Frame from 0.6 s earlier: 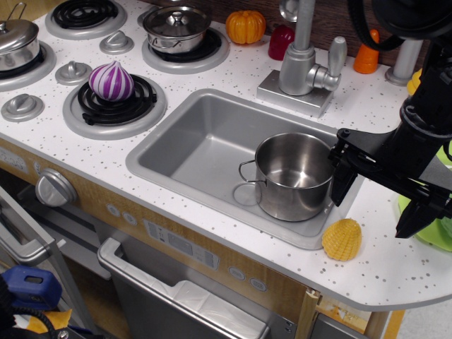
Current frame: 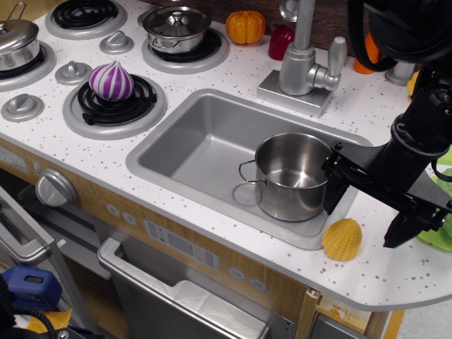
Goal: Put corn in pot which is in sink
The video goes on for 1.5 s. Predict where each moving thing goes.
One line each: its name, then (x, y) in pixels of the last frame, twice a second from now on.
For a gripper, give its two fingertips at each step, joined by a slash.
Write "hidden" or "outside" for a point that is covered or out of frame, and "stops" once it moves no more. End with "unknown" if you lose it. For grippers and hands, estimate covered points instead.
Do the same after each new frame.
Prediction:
yellow toy corn: (342, 239) (341, 239) (340, 239) (314, 186)
black robot gripper: (328, 214)/(386, 246) (325, 222)/(373, 249) (323, 234)/(359, 251) (299, 180)/(331, 198)

